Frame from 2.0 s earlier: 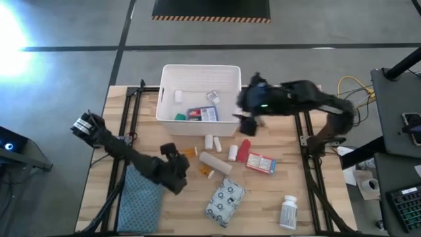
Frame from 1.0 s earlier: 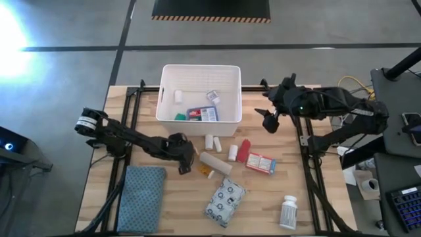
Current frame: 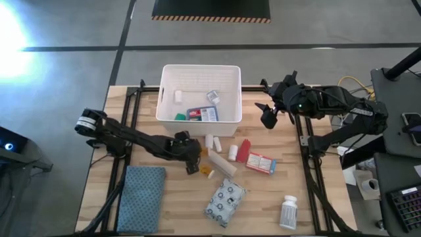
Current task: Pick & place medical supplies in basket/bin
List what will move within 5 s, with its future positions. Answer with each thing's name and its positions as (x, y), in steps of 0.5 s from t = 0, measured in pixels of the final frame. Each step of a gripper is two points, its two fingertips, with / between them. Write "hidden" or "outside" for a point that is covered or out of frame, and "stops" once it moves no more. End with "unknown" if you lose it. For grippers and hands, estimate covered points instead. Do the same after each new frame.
orange pill bottle: (203, 152) (211, 129) (210, 97) hidden (191, 103) (191, 103) (191, 103) (191, 103) hidden hidden hidden
orange pill bottle: (207, 171) (207, 171) (207, 171) (207, 171) (207, 171) (207, 171) hidden hidden (205, 92) (200, 92) (192, 93)
robot's left gripper: (198, 148)/(200, 154) (202, 127)/(204, 133) (192, 78)/(197, 85) (194, 99)/(199, 111) (204, 150)/(204, 163) (209, 166)/(207, 177) (206, 166)/(204, 177) (201, 167)/(201, 174) (205, 123)/(209, 131) (186, 73)/(193, 80) (197, 93)/(204, 103)
robot's right gripper: (256, 103)/(263, 92) (259, 104)/(265, 93) (259, 104)/(266, 93) (259, 109)/(266, 97) (256, 112)/(261, 101) (257, 115)/(261, 104) (257, 114)/(261, 103) (258, 109)/(263, 99) (256, 108)/(261, 98) (256, 108)/(261, 98) (257, 118)/(262, 107)

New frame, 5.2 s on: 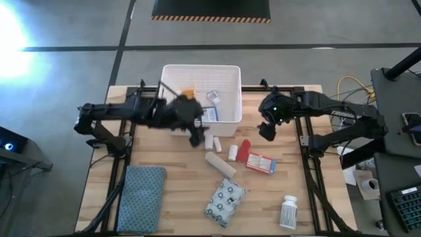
large white medicine bottle: (289, 213) (289, 213) (289, 213) (289, 213) (289, 213) (289, 213) (290, 215) (293, 219) (293, 217) (281, 199) (254, 141)
robot's left gripper: (204, 113)/(209, 125) (191, 155)/(198, 164) (209, 180)/(214, 187) (218, 190)/(223, 199) (212, 195)/(217, 205) (211, 196)/(215, 206) (210, 199)/(213, 210) (207, 195)/(210, 206) (204, 191)/(208, 202) (200, 193)/(204, 204) (192, 200)/(197, 210)
robot's right gripper: (257, 127)/(262, 118) (257, 150)/(257, 140) (257, 171)/(256, 162) (255, 193)/(256, 185) (269, 200)/(275, 193) (298, 207)/(308, 203) (289, 216)/(299, 211) (286, 225)/(300, 218) (286, 225)/(296, 215) (273, 215)/(281, 209) (241, 146)/(244, 142)

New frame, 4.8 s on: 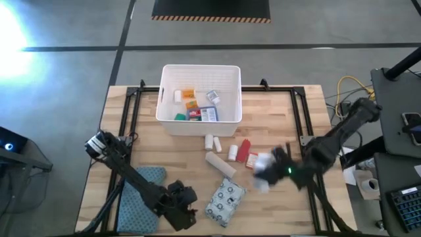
orange pill bottle: (193, 105) (193, 105) (192, 105) (192, 105) (190, 104) (185, 102) stops
large white medicine bottle: (263, 172) (239, 94) (224, 97) (210, 99) (206, 99) (202, 100) stops
red, white and blue flat box: (261, 163) (261, 163) (261, 163) (261, 163) (261, 163) (261, 163) (261, 163) (256, 164) (247, 167) (245, 168) (244, 169)
white gauze roll: (233, 153) (233, 153) (233, 153) (233, 153) (233, 153) (233, 153) (233, 153) (232, 153) (226, 151) stops
robot's left gripper: (193, 199)/(197, 210) (194, 196)/(201, 205) (199, 193)/(205, 199) (202, 185)/(210, 190) (203, 188)/(211, 193) (201, 185)/(209, 192) (203, 188)/(210, 195) (204, 185)/(211, 192) (207, 175)/(215, 182) (209, 177)/(216, 183) (227, 156)/(233, 165)
robot's right gripper: (253, 175)/(257, 172) (229, 96)/(235, 93) (215, 96)/(226, 87) (217, 100)/(224, 85) (254, 143)/(259, 127) (270, 170)/(276, 158) (264, 165)/(270, 154) (259, 168)/(264, 157) (246, 169)/(252, 162) (247, 167)/(249, 164) (249, 167)/(252, 164)

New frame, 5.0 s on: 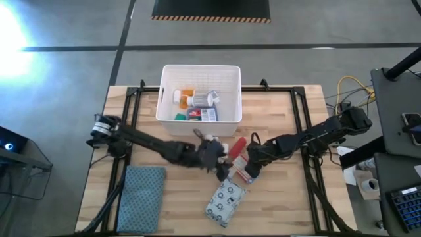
long beige bandage roll: (220, 165) (220, 165) (206, 164) (206, 161) stops
robot's left gripper: (227, 156)/(233, 165) (229, 168)/(234, 175) (206, 175)/(213, 183) (230, 164)/(236, 172) (237, 177)/(241, 183) (236, 178)/(236, 178) (237, 177)/(237, 177) (237, 175)/(237, 175) (237, 174)/(237, 174) (237, 175)/(237, 175) (233, 173)/(233, 173)
robot's right gripper: (249, 167)/(252, 164) (246, 170)/(249, 168) (242, 175)/(244, 173) (252, 166)/(254, 164) (254, 165)/(257, 163) (252, 166)/(255, 164) (249, 168)/(253, 165) (242, 173)/(246, 169) (245, 174)/(248, 171) (248, 171)/(248, 171) (245, 166)/(245, 166)

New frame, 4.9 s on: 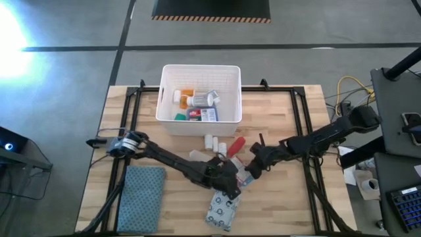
red, white and blue flat box: (241, 171) (234, 135) (222, 89) (219, 103) (216, 117) stops
long beige bandage roll: (206, 159) (206, 161) (206, 161) (206, 161) (206, 161) (206, 160) (205, 160) (206, 161) (212, 159) (219, 146) (210, 122)
robot's left gripper: (234, 175)/(234, 175) (215, 167)/(216, 167) (204, 173)/(205, 173) (200, 172)/(200, 172) (197, 169)/(201, 175) (205, 160)/(206, 171) (205, 155)/(204, 165) (201, 158)/(201, 168) (205, 167)/(205, 172) (210, 115)/(212, 121) (195, 73)/(204, 81)
robot's right gripper: (245, 170)/(245, 170) (241, 135)/(241, 135) (227, 92)/(228, 92) (220, 99)/(225, 96) (246, 144)/(246, 131) (269, 164)/(271, 151) (274, 168)/(278, 156) (273, 167)/(277, 156) (273, 167)/(277, 156) (267, 162)/(271, 152) (265, 163)/(268, 152)

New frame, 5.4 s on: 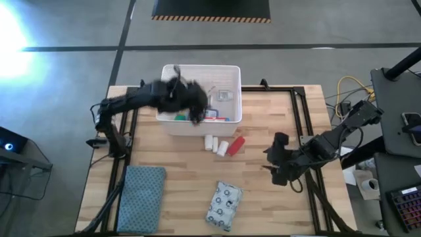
long beige bandage roll: (203, 103) (206, 109) stops
red bandage roll: (236, 146) (236, 146) (236, 146) (236, 146) hidden hidden (231, 118) (225, 92) (226, 103) stops
robot's left gripper: (189, 92)/(198, 103) (191, 152)/(201, 163) (188, 169)/(199, 175) (189, 169)/(199, 175) (189, 169)/(199, 175) (188, 169)/(199, 176) (187, 175)/(197, 184) (190, 178)/(200, 187) (196, 160)/(206, 166) (196, 146)/(207, 149) (200, 142)/(210, 143)
robot's right gripper: (262, 165)/(263, 153) (247, 161)/(243, 150) (240, 157)/(234, 149) (234, 158)/(229, 149) (237, 154)/(235, 148) (240, 161)/(240, 159) (226, 109)/(227, 107) (217, 90)/(224, 80) (250, 116)/(258, 103) (266, 132)/(276, 123) (267, 140)/(278, 133)

